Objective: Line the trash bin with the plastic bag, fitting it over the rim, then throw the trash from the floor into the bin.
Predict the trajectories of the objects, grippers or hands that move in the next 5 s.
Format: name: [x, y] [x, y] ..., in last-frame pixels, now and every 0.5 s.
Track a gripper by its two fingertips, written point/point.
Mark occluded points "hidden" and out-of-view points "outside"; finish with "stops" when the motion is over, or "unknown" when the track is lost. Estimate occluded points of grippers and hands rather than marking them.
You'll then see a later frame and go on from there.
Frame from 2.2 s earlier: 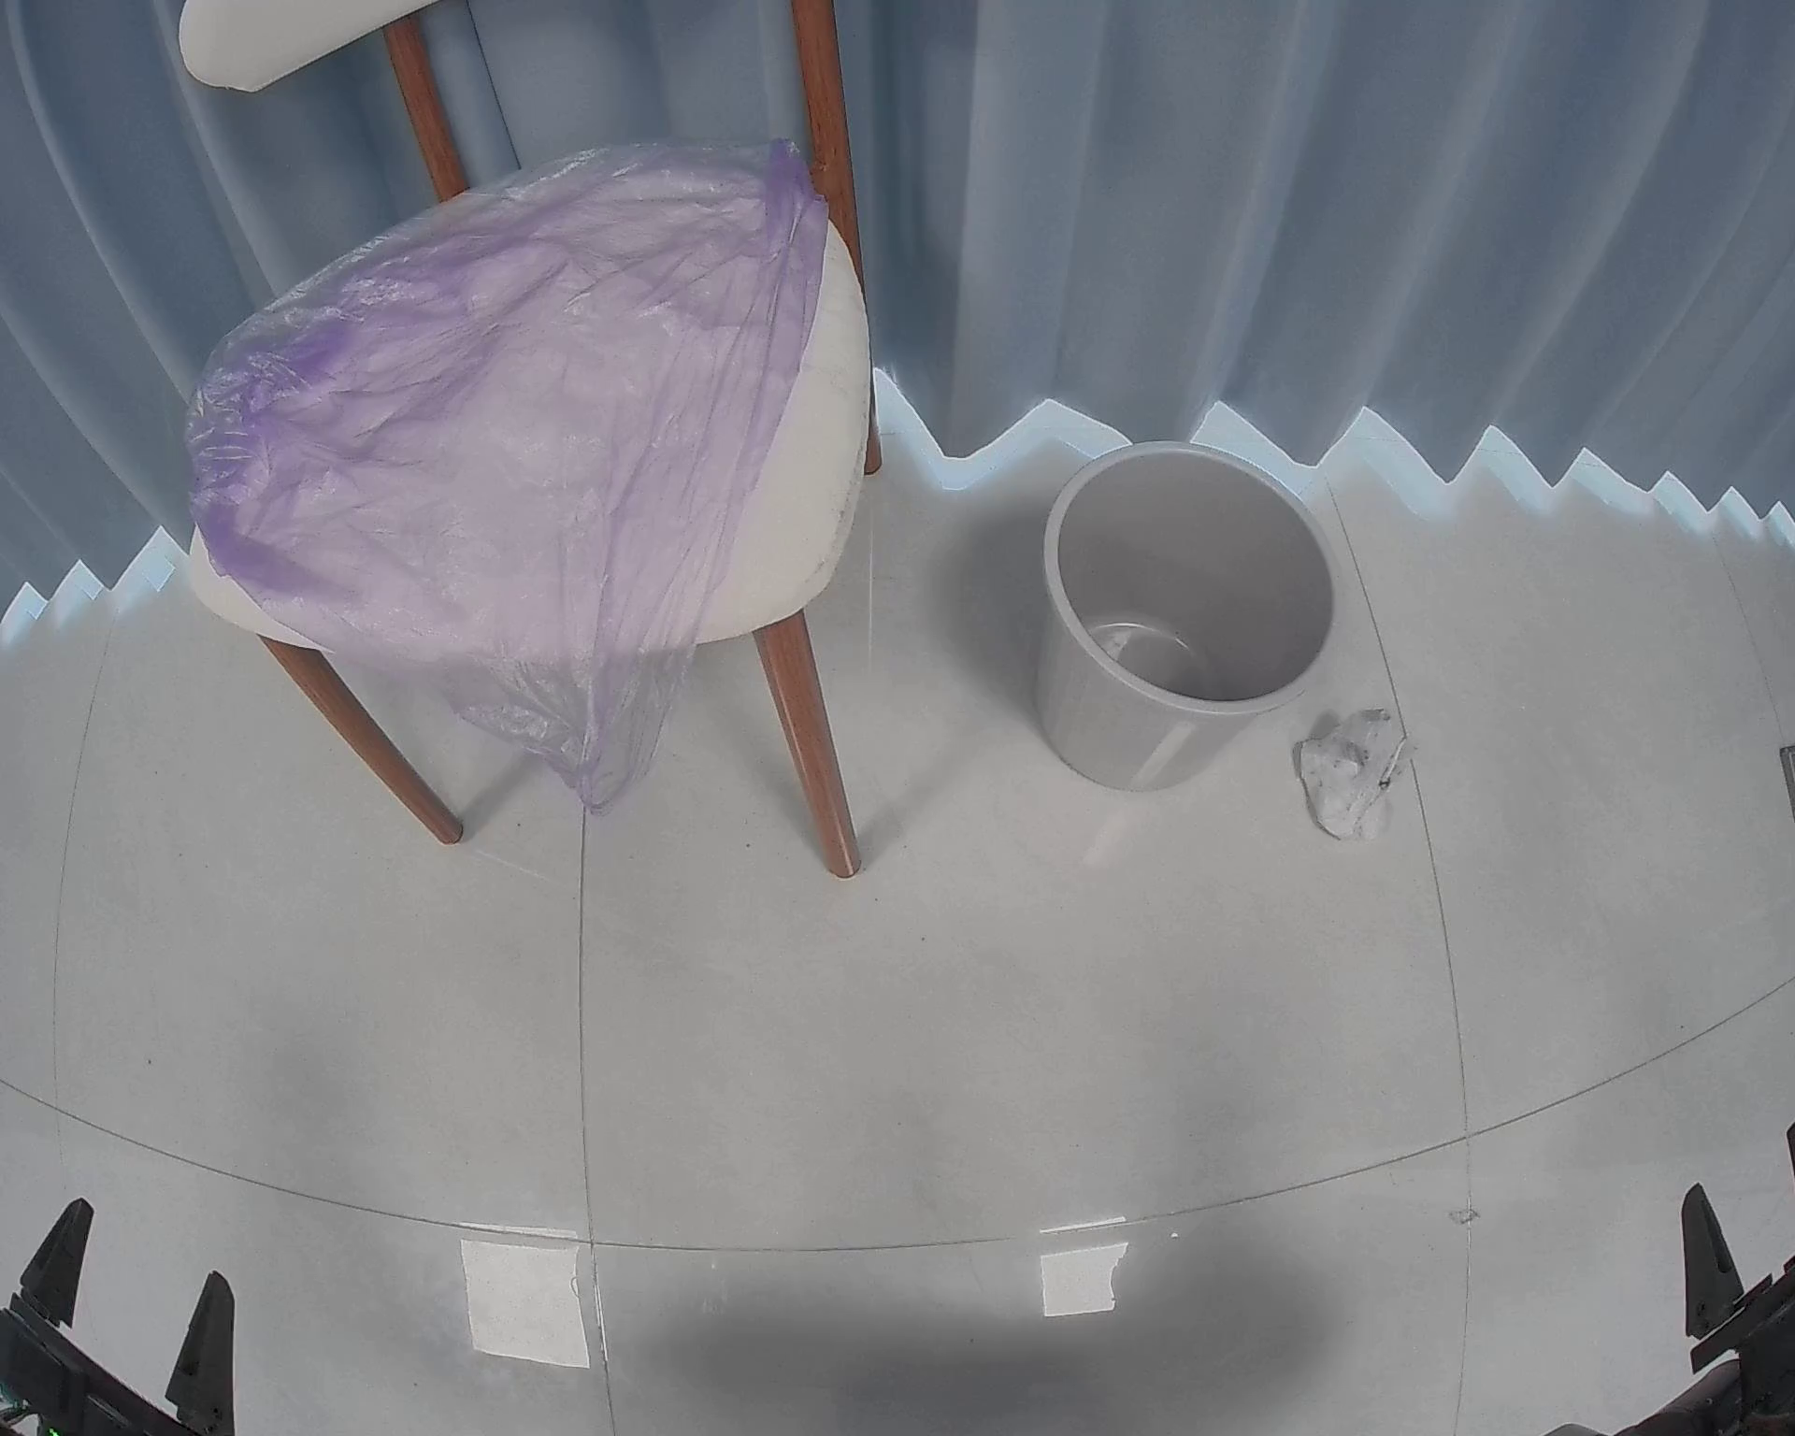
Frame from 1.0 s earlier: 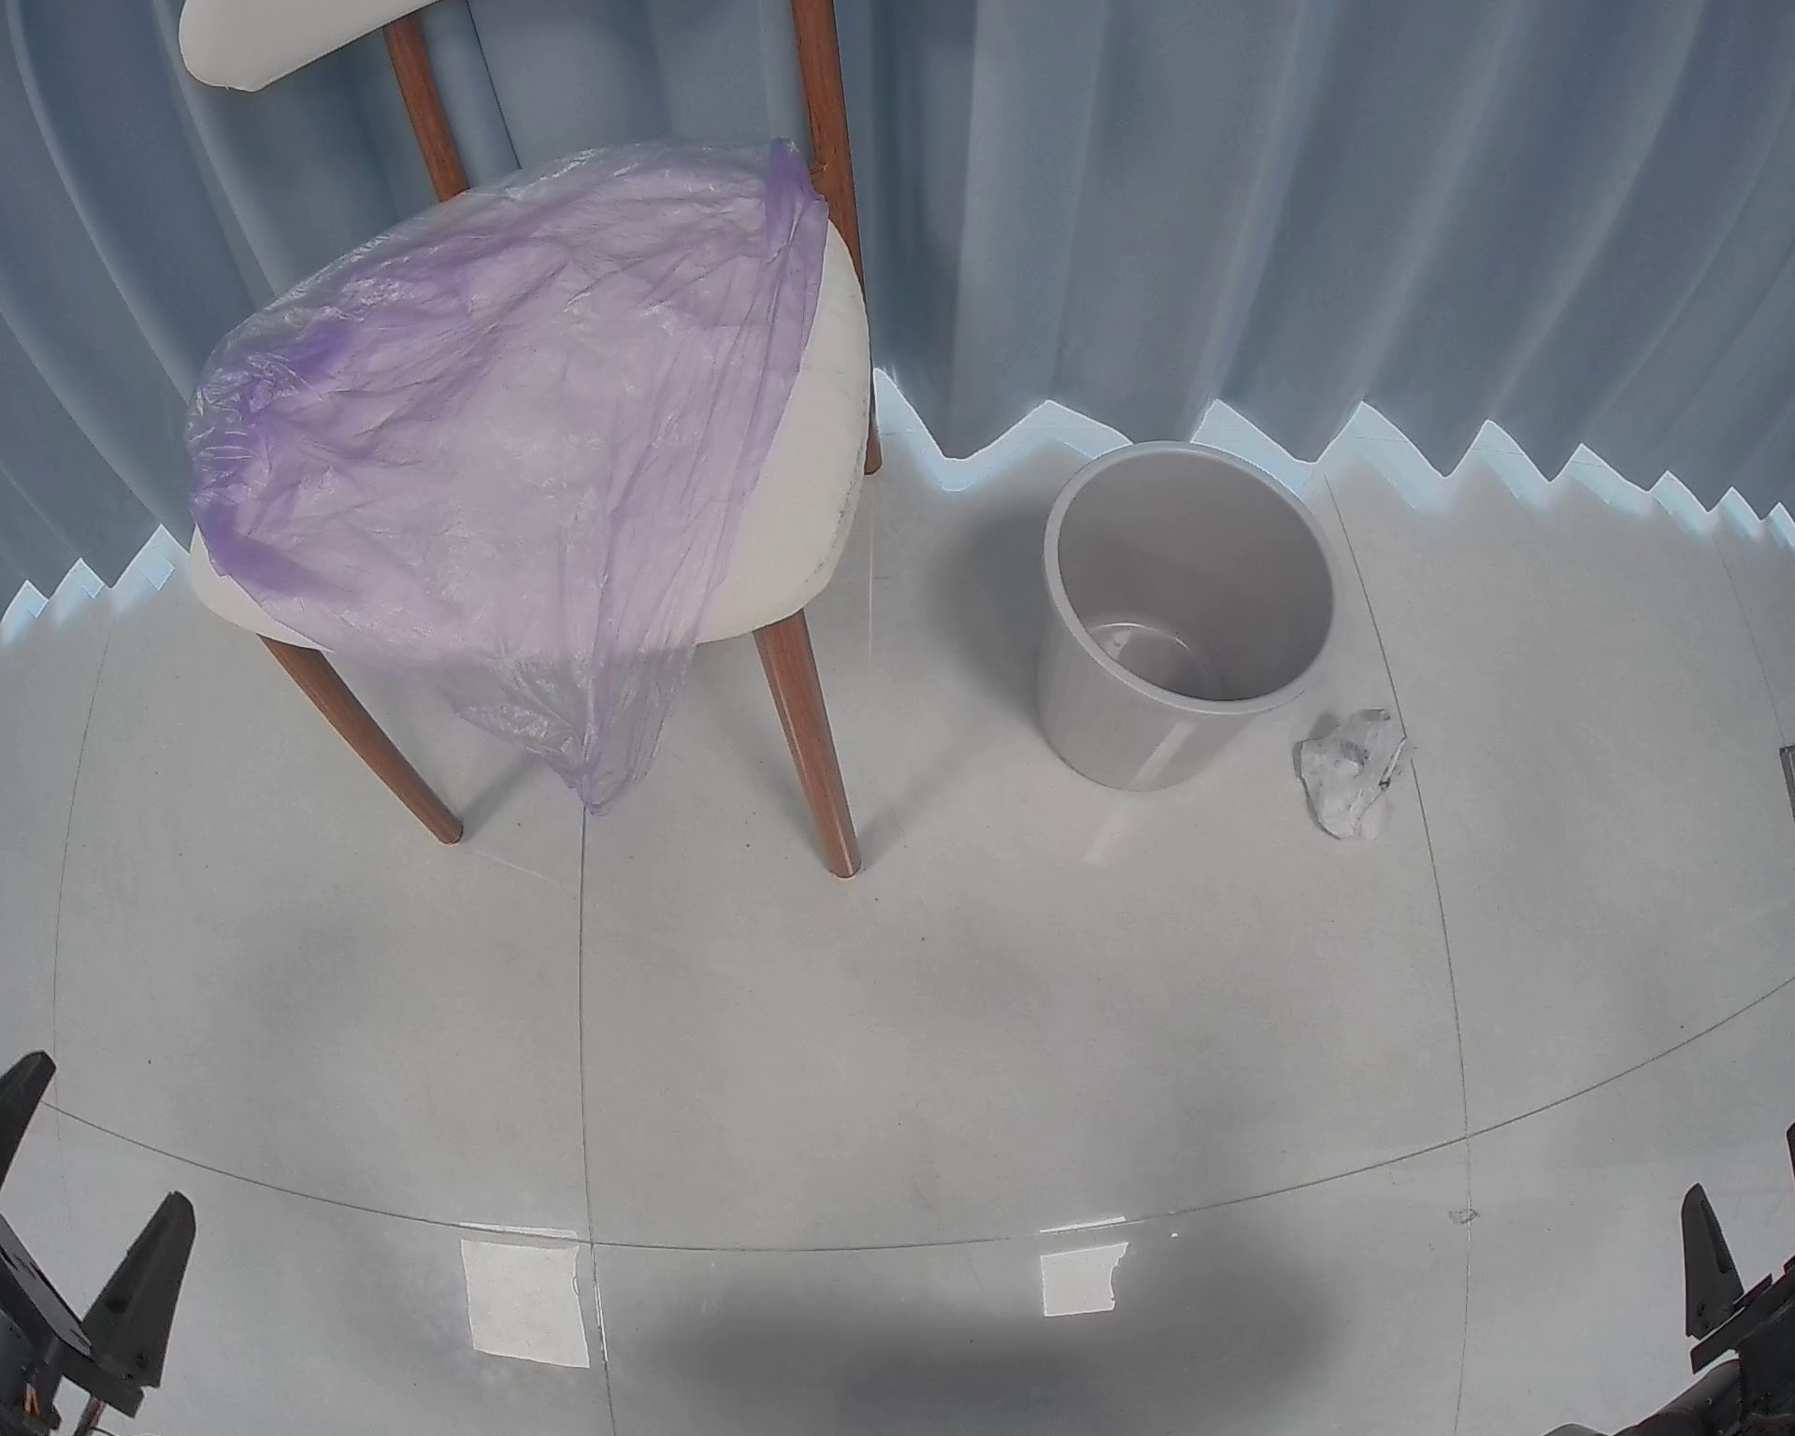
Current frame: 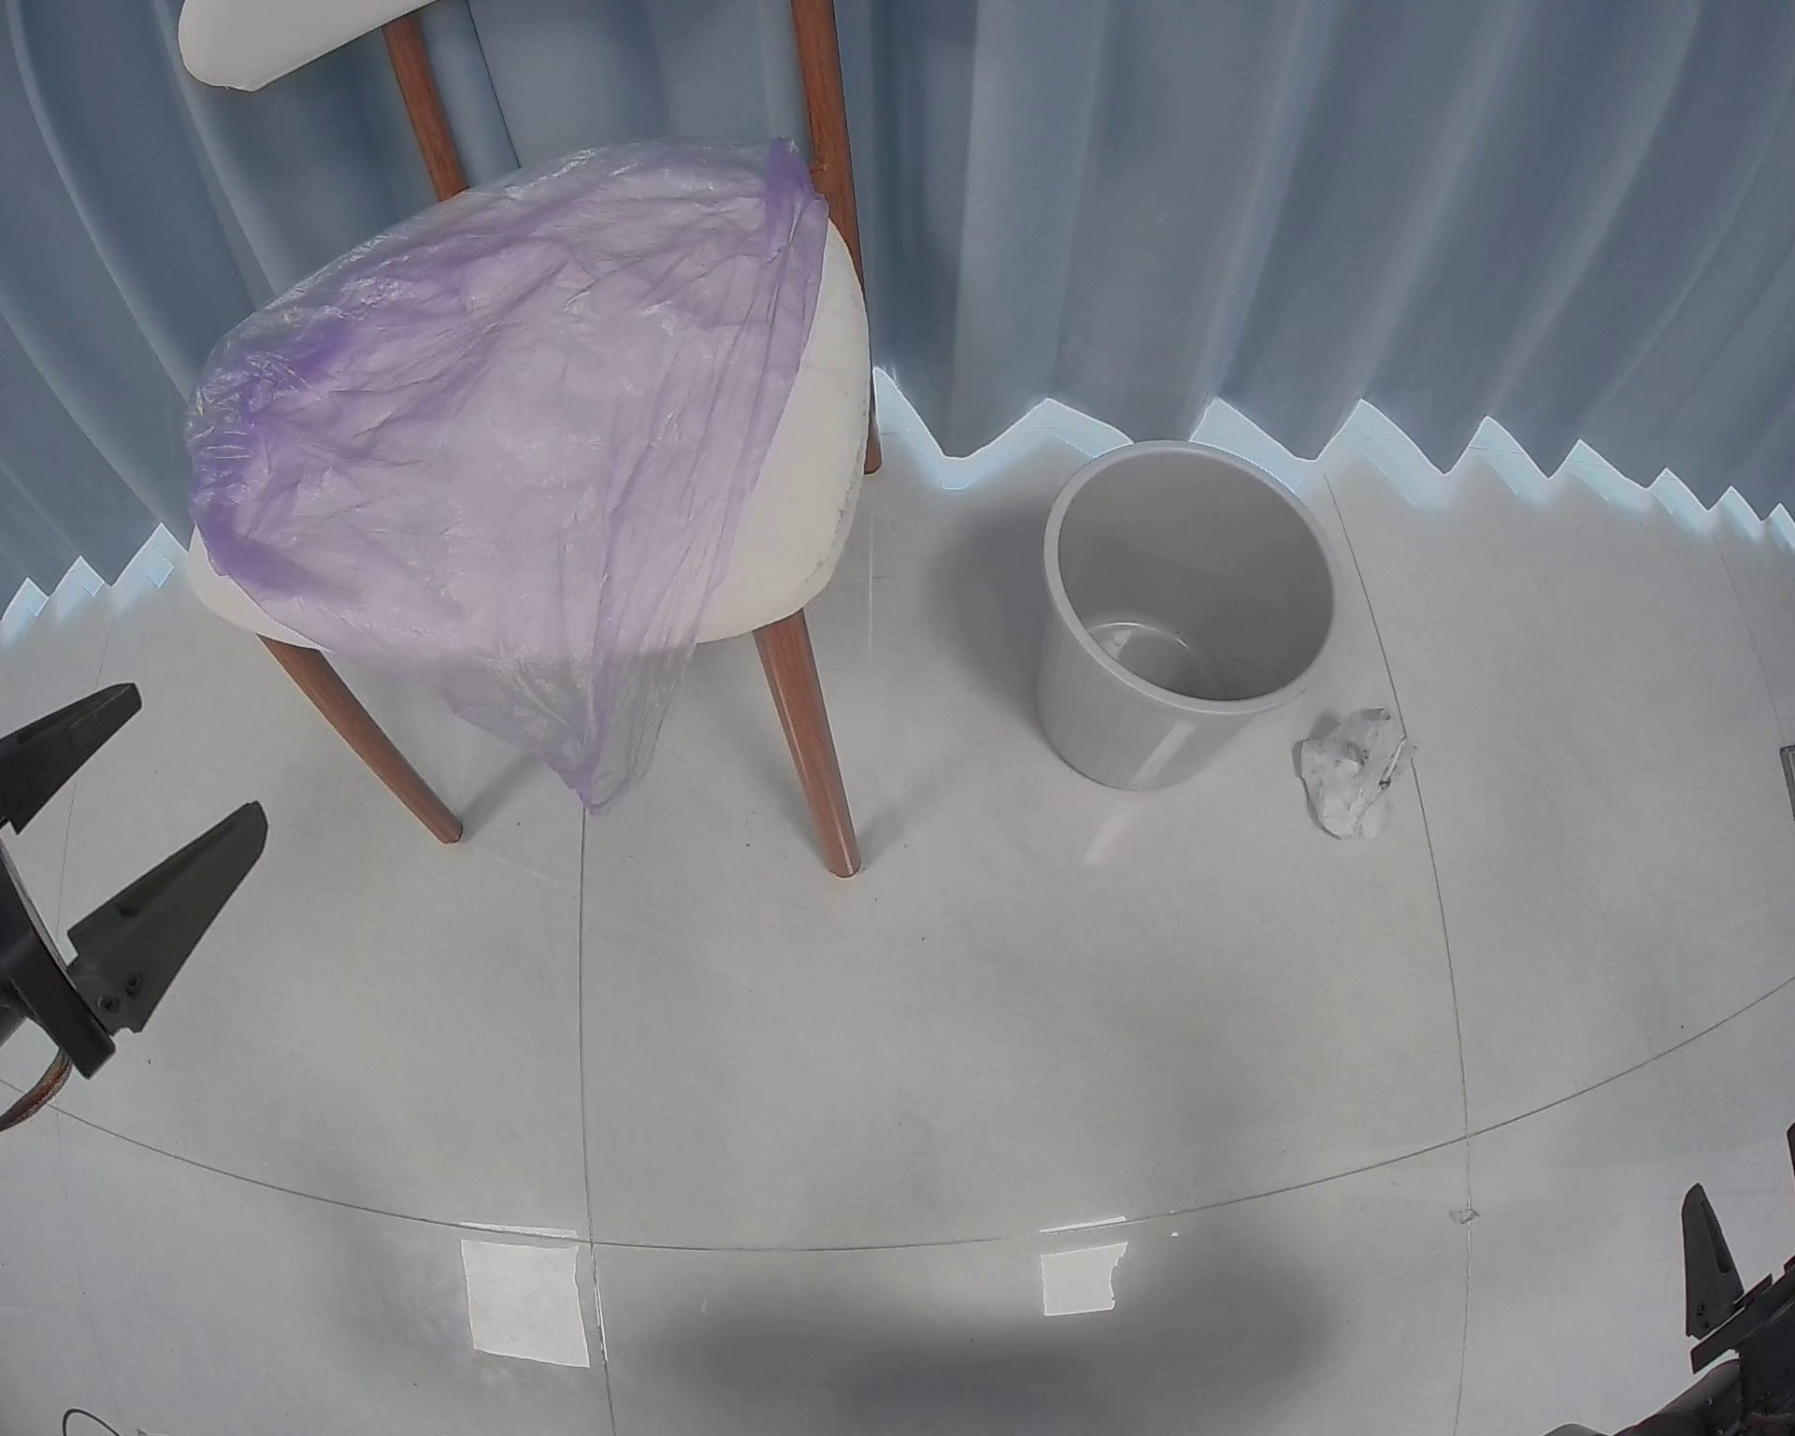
purple plastic bag: [519, 429] [519, 429] [519, 429] [519, 429] [519, 429] [519, 429] [517, 429] [519, 429] [525, 402] [521, 362] [521, 423]
robot's left gripper: [135, 695]/[251, 816] [299, 689]/[430, 829] [388, 571]/[541, 680] [507, 440]/[679, 536] [586, 363]/[764, 418] [626, 399]/[796, 453] [664, 411]/[737, 427] [658, 449]/[669, 448] [630, 206]/[638, 198] [563, 163]/[566, 153] [547, 224]/[550, 214]

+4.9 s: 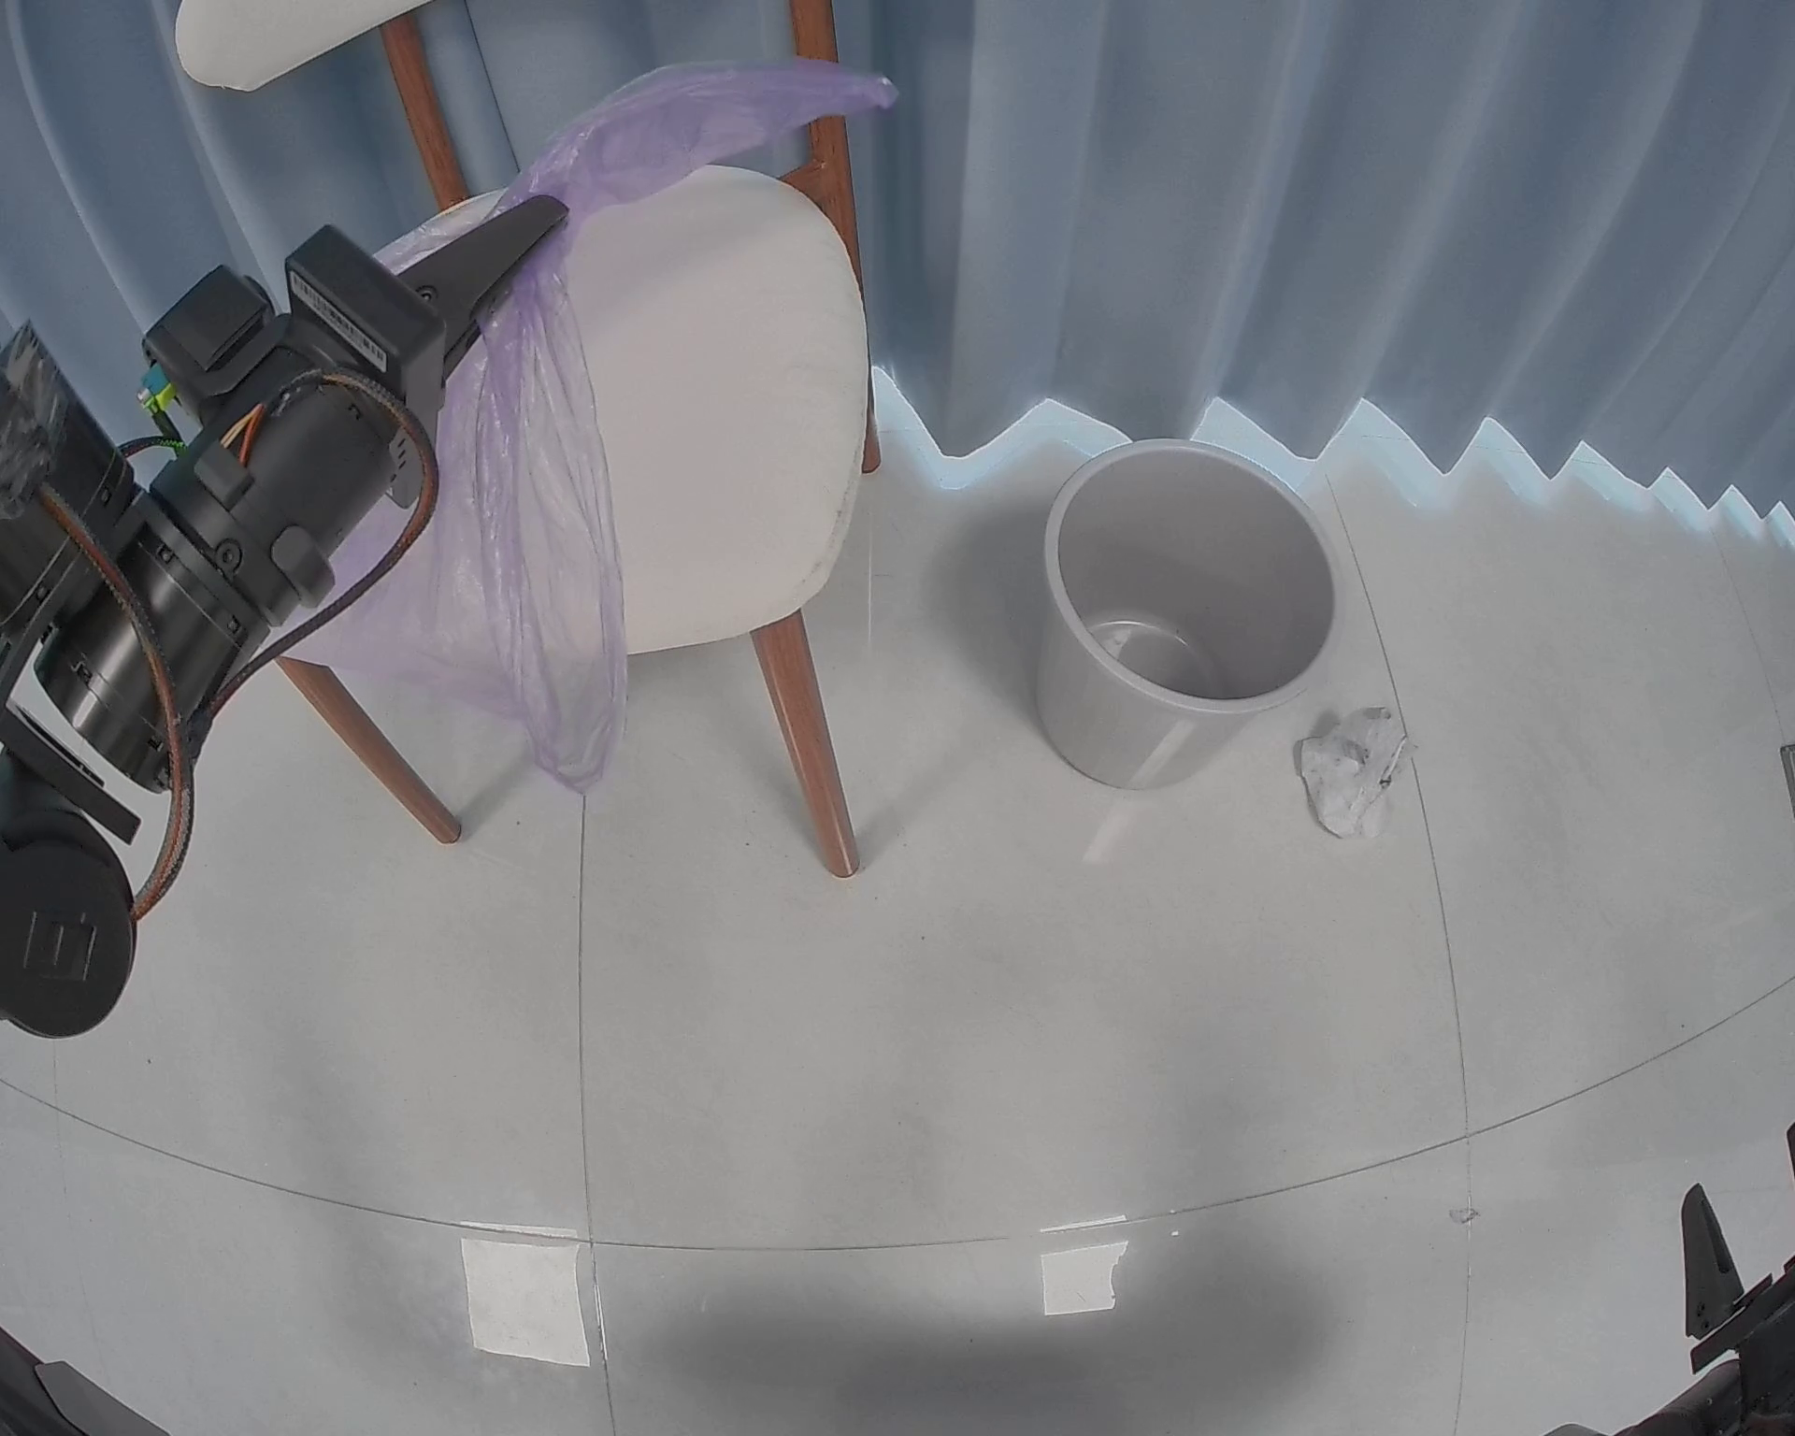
purple plastic bag: [519, 421] [531, 430] [536, 442] [529, 437] [518, 425] [504, 411] [514, 428] [533, 480] [550, 555] [525, 562] [517, 583]
gray trash bin: [1181, 609] [1181, 609] [1181, 609] [1181, 609] [1181, 609] [1181, 609] [1174, 610] [1139, 620] [1150, 684] [1162, 758] [1170, 802]
robot's left gripper: [549, 224]/[552, 214] [547, 233]/[550, 224] [559, 254]/[562, 245] [556, 243]/[559, 234] [533, 206]/[536, 196] [503, 175]/[504, 164] [509, 179]/[510, 169] [562, 234]/[564, 224] [578, 255]/[580, 246] [525, 183]/[526, 173] [531, 179]/[530, 168]
robot's right gripper: [1697, 1194]/[1791, 1138] [1697, 1194]/[1791, 1138] [1696, 1195]/[1790, 1138] [1793, 1086]/outside [1653, 1077]/[1702, 1070] [1528, 973]/[1586, 1008] [1448, 973]/[1504, 1028] [1437, 983]/[1496, 1035] [1435, 963]/[1492, 1019] [1379, 907]/[1448, 976] [1312, 867]/[1395, 934]

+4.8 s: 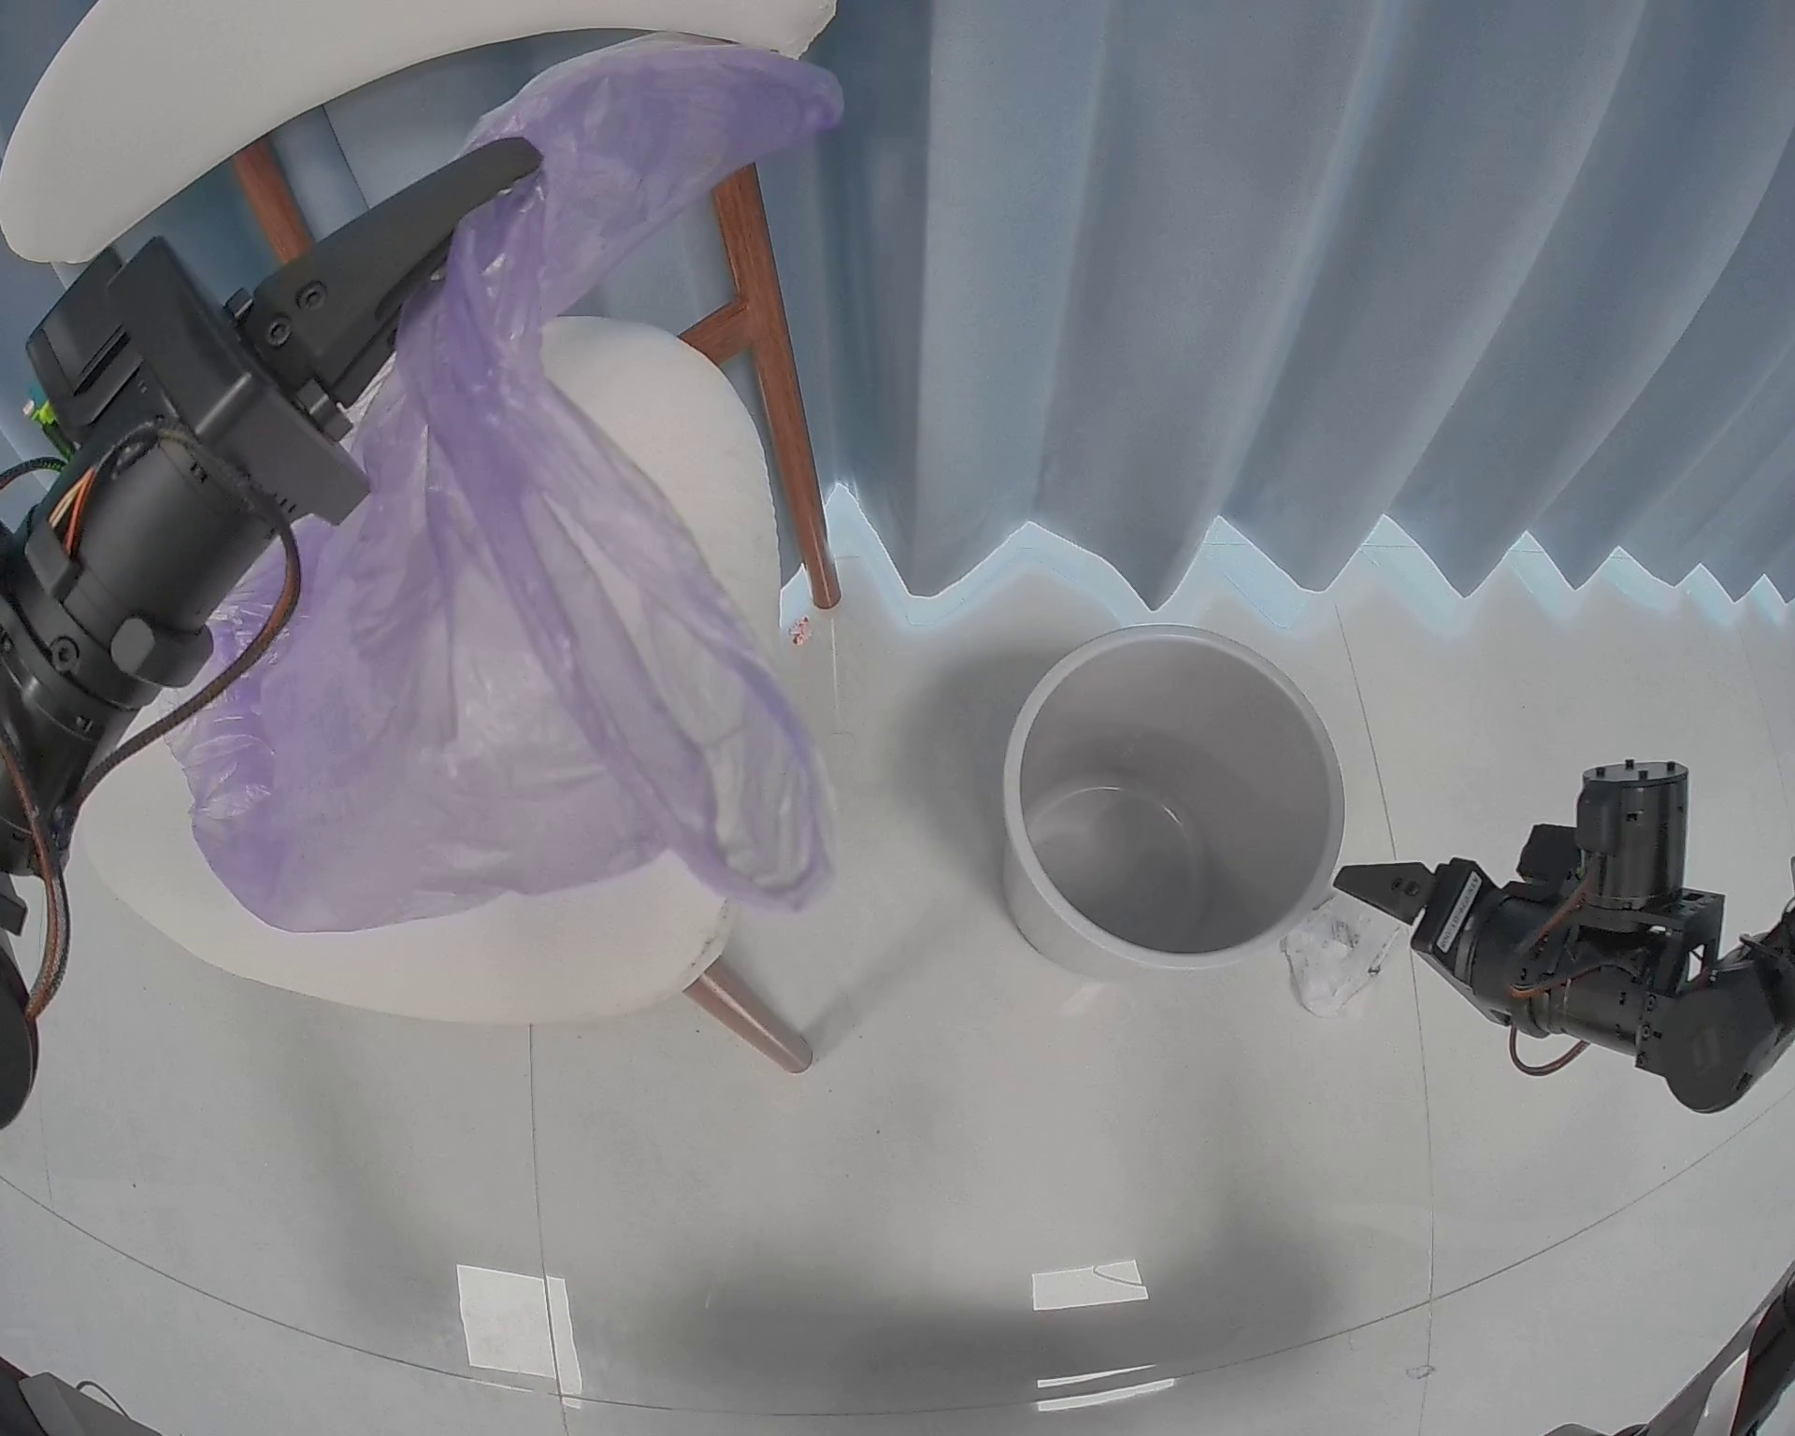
purple plastic bag: [510, 567] [527, 609] [538, 609] [555, 625] [561, 597] [553, 560] [541, 562] [533, 581] [526, 578] stops
gray trash bin: [1170, 802] [1170, 802] [1164, 825] [1142, 941] [1130, 1016] [1129, 1038] [1126, 1057] [1132, 1073] [1141, 1077] [1139, 1091] [1170, 1105]
robot's left gripper: [520, 168]/[520, 157] [543, 202]/[542, 191] [547, 215]/[547, 205] [575, 239]/[574, 228] [568, 222]/[567, 210] [571, 232]/[570, 220] [580, 272]/[578, 261] [561, 277]/[559, 266] [552, 272]/[548, 260] [548, 269]/[544, 257] [540, 264]/[536, 252]
robot's right gripper: [1344, 886]/[1425, 955] [1272, 845]/[1356, 910] [1280, 890]/[1290, 897] [1301, 965]/[1314, 972] [1279, 1036]/[1293, 1040] [1287, 1061]/[1301, 1065] [1274, 1056]/[1287, 1059] [1283, 1102]/[1296, 1105] [1285, 1077]/[1298, 1080] [1286, 1102]/[1300, 1105] [1247, 1085]/[1341, 1112]

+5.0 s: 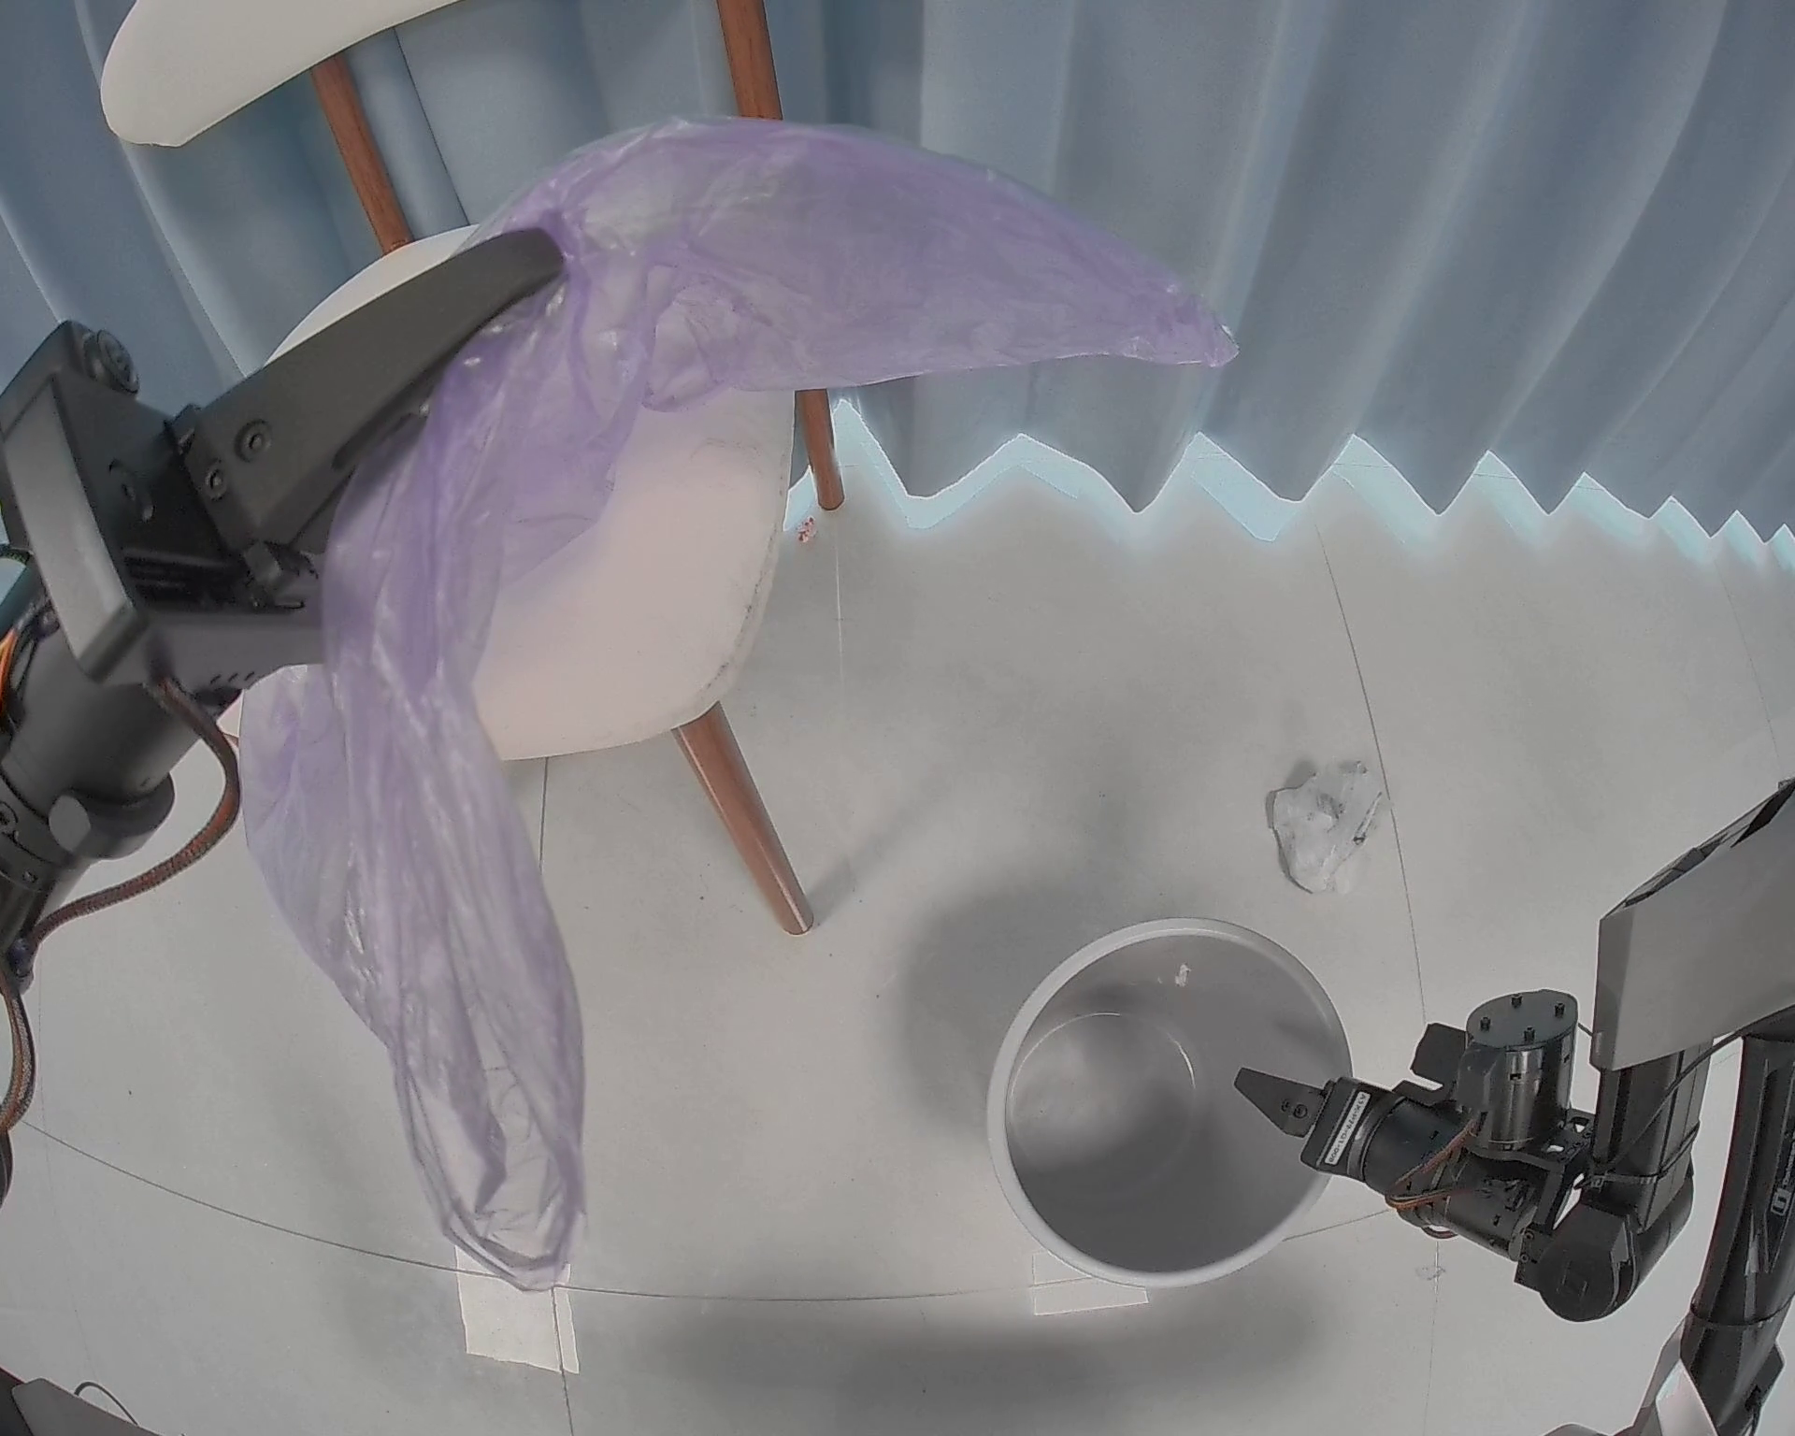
purple plastic bag: [519, 569] [524, 586] [522, 592] [522, 592] [522, 587] [524, 546] [524, 569] [518, 600] [583, 669] [681, 726] [793, 802]
gray trash bin: [1170, 1105] [1170, 1105] [1170, 1105] [1170, 1105] [1170, 1095] [1165, 1019] [1164, 967] [1126, 961] [1073, 975] [1052, 982] [1052, 982]
robot's left gripper: [540, 264]/[536, 252] [545, 284]/[541, 273] [541, 287]/[536, 276] [535, 290]/[530, 279] [534, 292]/[529, 280] [543, 309]/[539, 299] [557, 331]/[553, 321] [561, 338]/[557, 328] [620, 427]/[617, 421] [637, 764]/[617, 781] [458, 964]/[409, 1009]
robot's right gripper: [1247, 1085]/[1341, 1112] [1289, 1083]/[1381, 1108] [1367, 931]/[1447, 971] [1412, 829]/[1480, 900] [1536, 721]/[1562, 810] [1532, 771]/[1559, 837] [1526, 796]/[1558, 849] [1521, 804]/[1554, 855] [1516, 810]/[1552, 860] stops

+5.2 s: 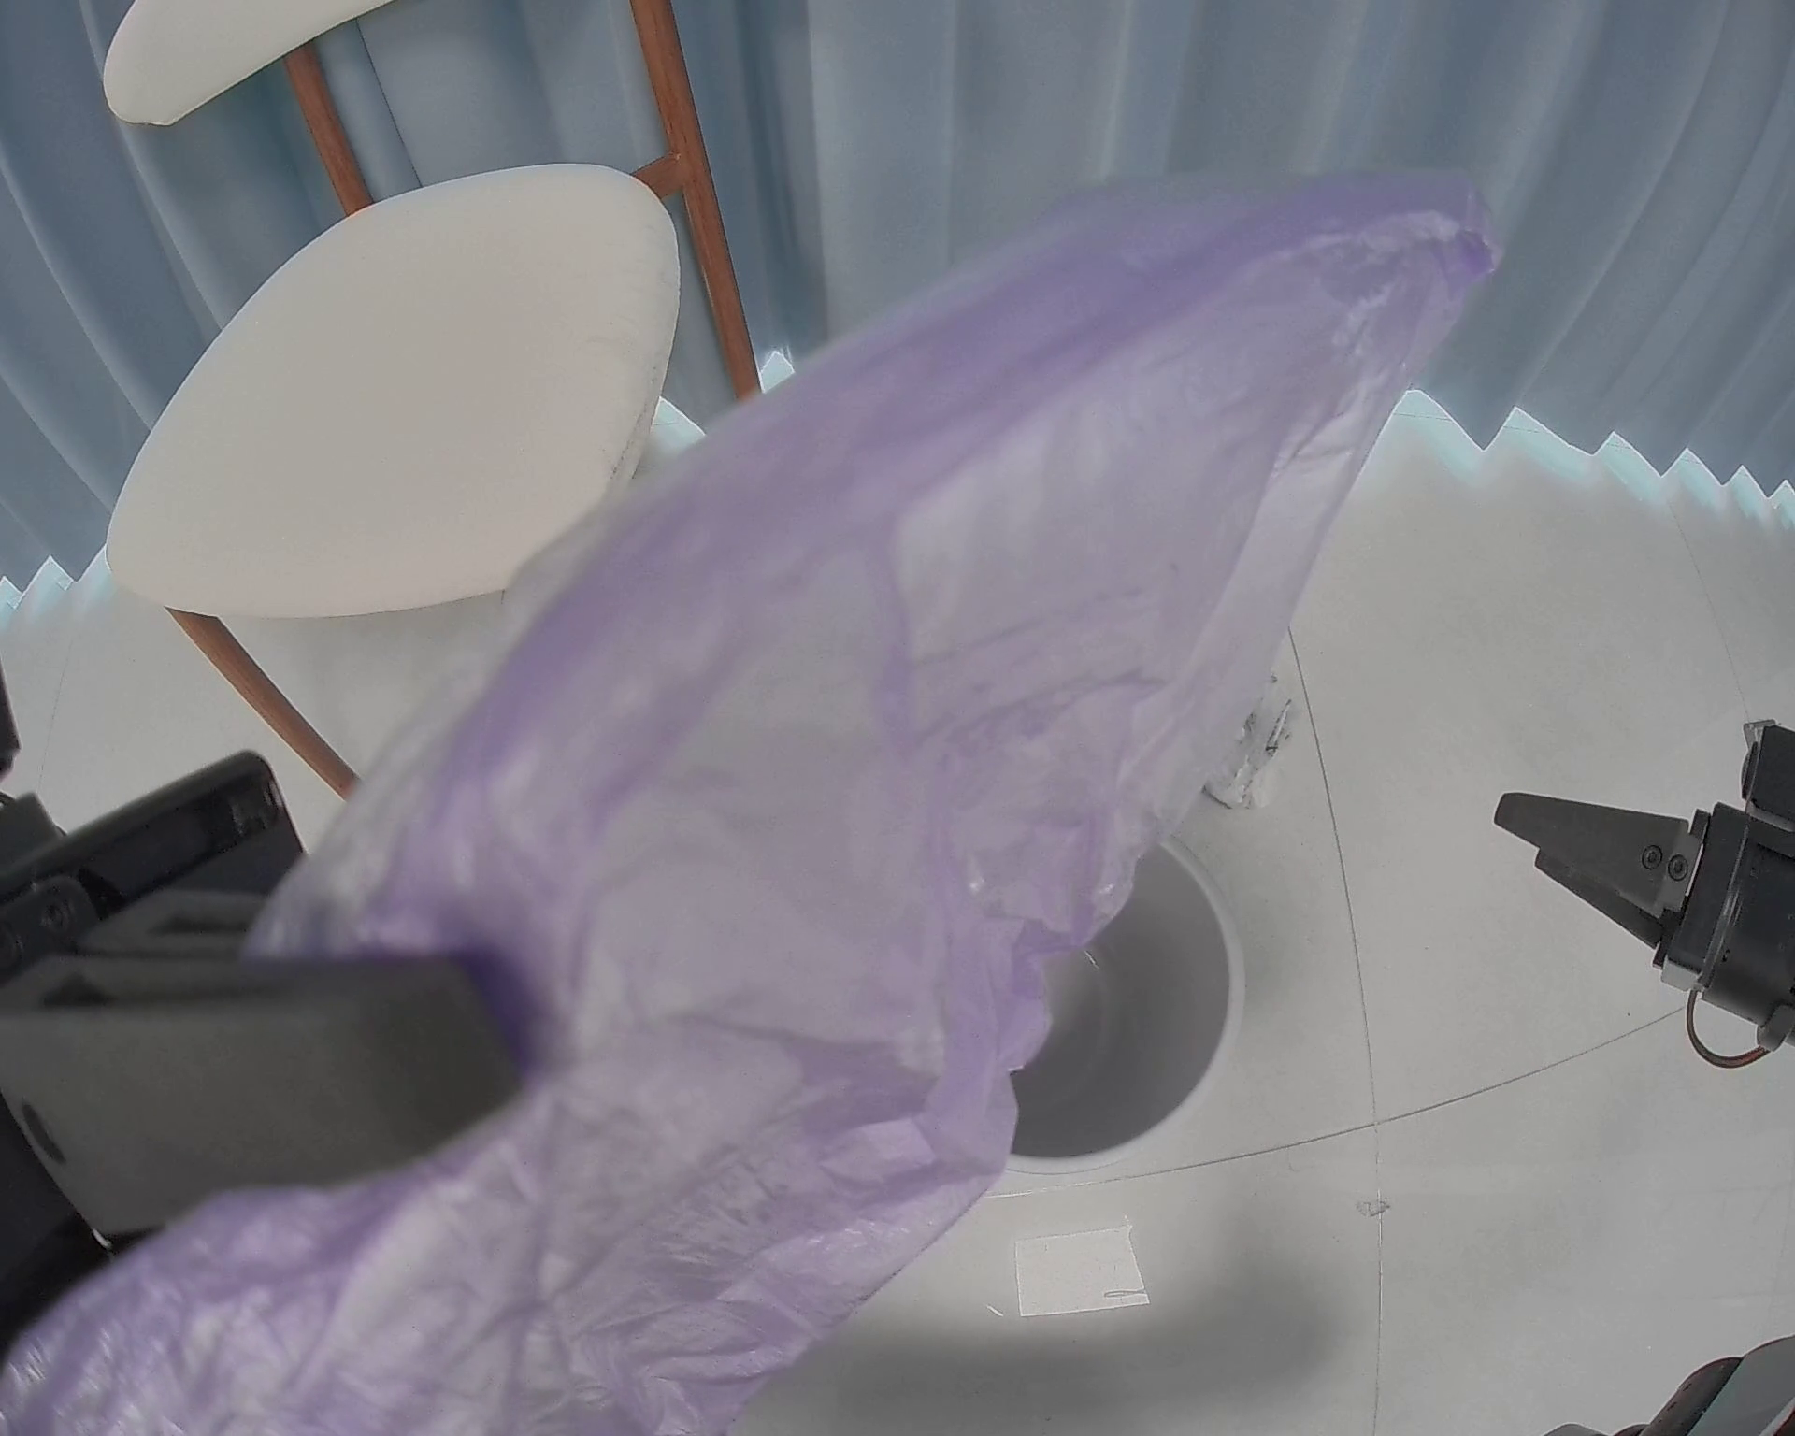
purple plastic bag: [839, 841] [794, 762] [782, 855] [869, 934] [976, 920] [998, 923] [1038, 900] [1066, 877] [1049, 887] [1013, 912] [1034, 898]
robot's left gripper: [477, 998]/[430, 1044] [420, 926]/[364, 967] [663, 867]/[635, 890] [1007, 752]/[1001, 756] [1107, 744]/[1106, 744] [1105, 736]/[1106, 734] [1146, 647]/[1149, 643] [1132, 765]/[1134, 761] [1074, 888]/[1078, 890] [1011, 887]/[1013, 889] [1048, 1015]/[1052, 1022]
robot's right gripper: [1509, 821]/[1546, 870] [1506, 827]/[1544, 875] [1508, 829]/[1547, 869] [1510, 826]/[1549, 867] [1506, 832]/[1545, 871] [1505, 834]/[1545, 873] [1506, 833]/[1546, 872] [1507, 832]/[1547, 871] [1492, 849]/[1536, 886] [1483, 786]/[1506, 872] [1468, 820]/[1488, 902]

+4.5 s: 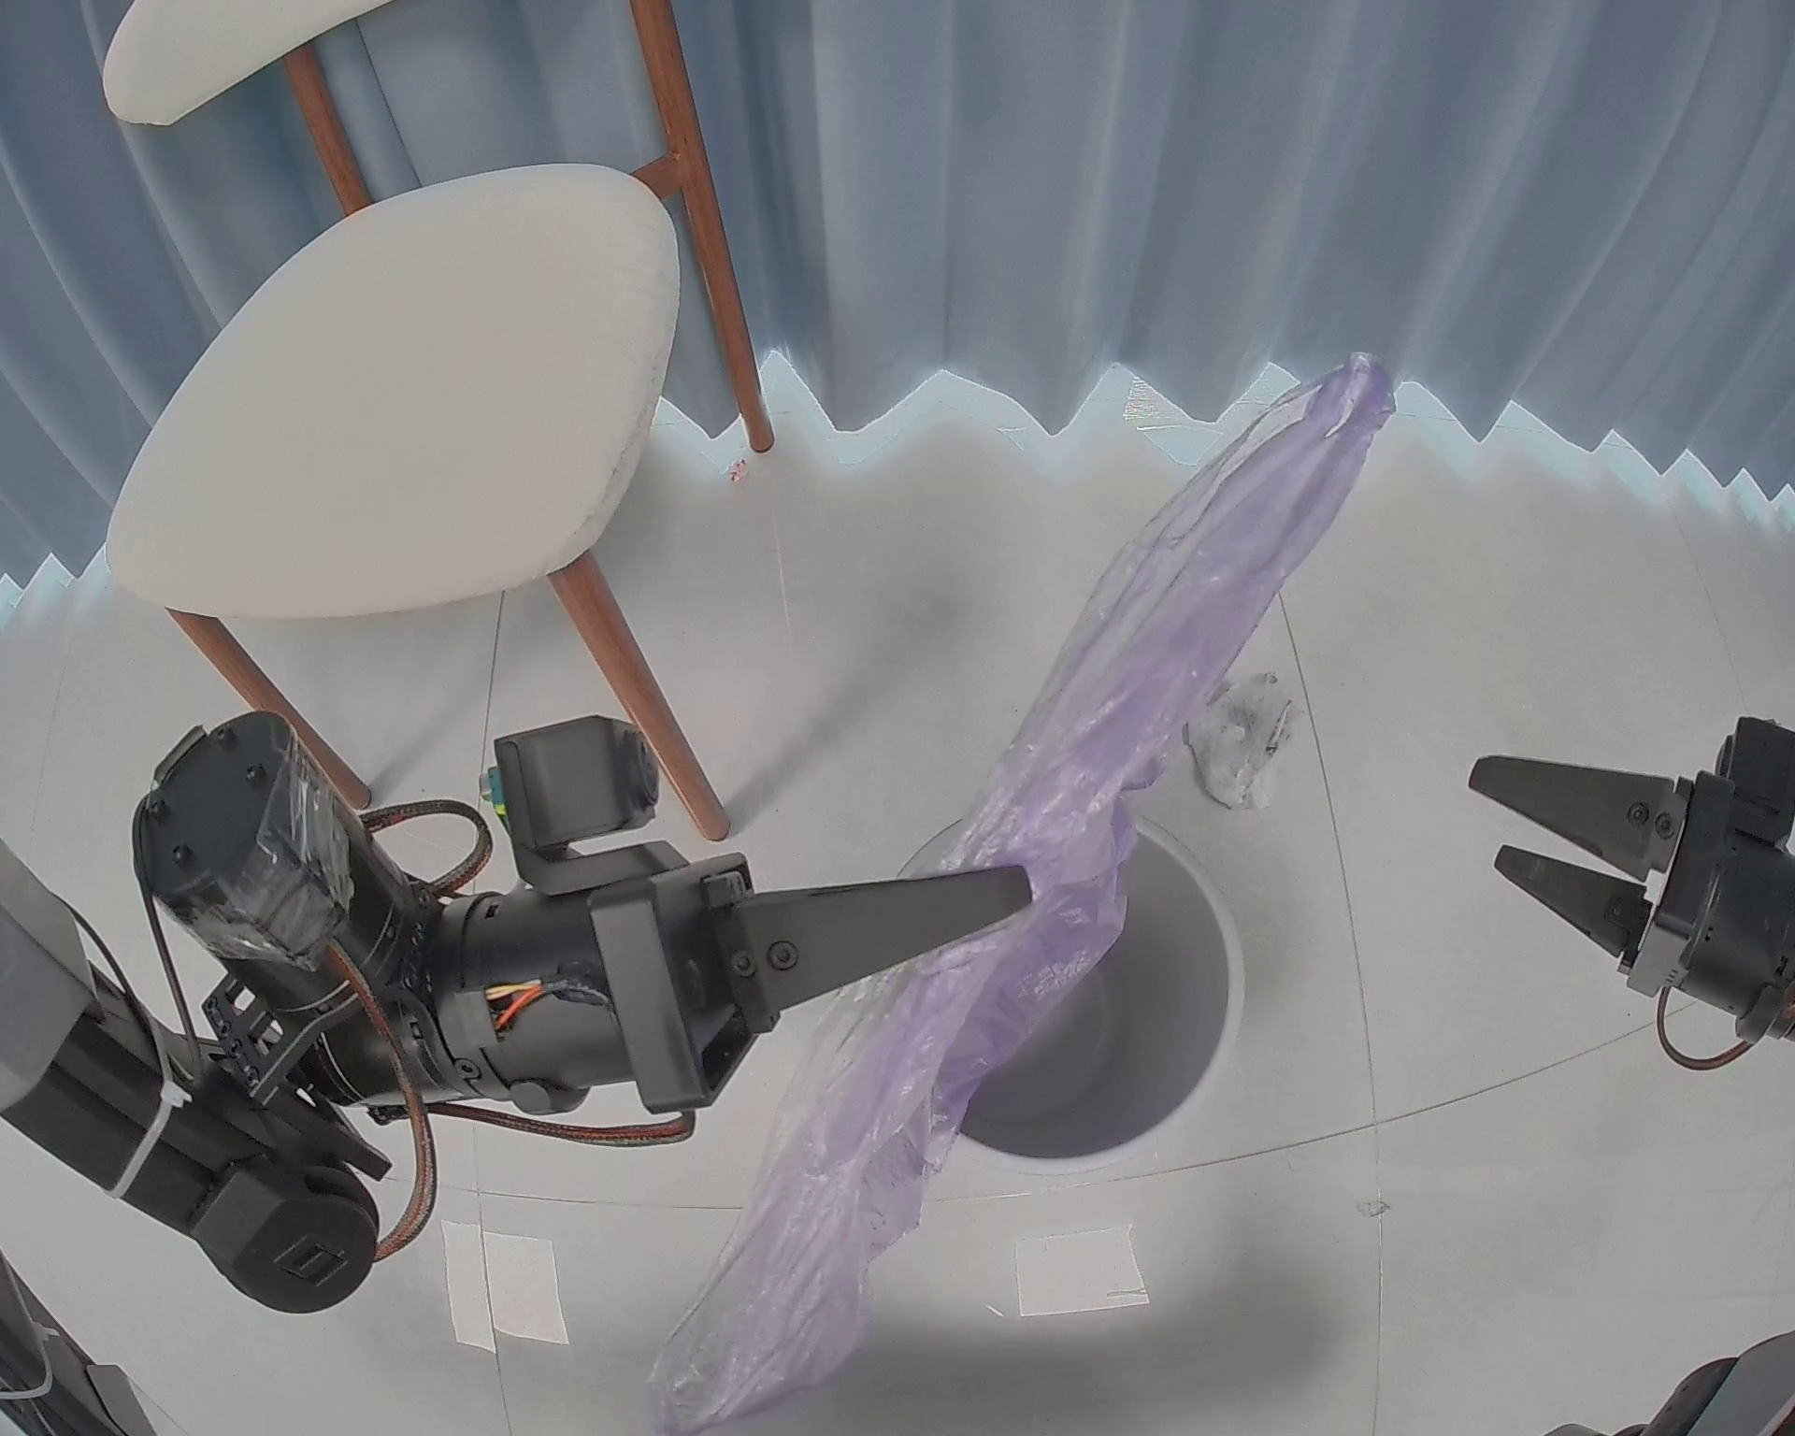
purple plastic bag: [1013, 912] [1034, 898] [1057, 889] [1083, 900] [1088, 914] [1085, 912] [1091, 924] [1103, 940] [1126, 962] [1144, 990] [1147, 982]
robot's left gripper: [1011, 887]/[1013, 889] [1048, 1015]/[1052, 1022] [1068, 962]/[1076, 967] [1115, 1006]/[1123, 1011] [1123, 1020]/[1131, 1026] [1123, 995]/[1132, 1001] [1130, 999]/[1138, 1006] [1123, 1011]/[1131, 1017] [986, 920]/[1133, 1015] [922, 985]/[1064, 1108] [929, 1067]/[1061, 1192]
robot's right gripper: [1483, 786]/[1506, 872] [1468, 820]/[1488, 902] [1365, 828]/[1410, 916] [1241, 729]/[1322, 827] [1225, 700]/[1310, 797] [1220, 706]/[1306, 801] [1210, 694]/[1291, 788] [1219, 753]/[1224, 759] [1301, 769]/[1304, 774] [1327, 751]/[1331, 756] [1330, 757]/[1334, 762]

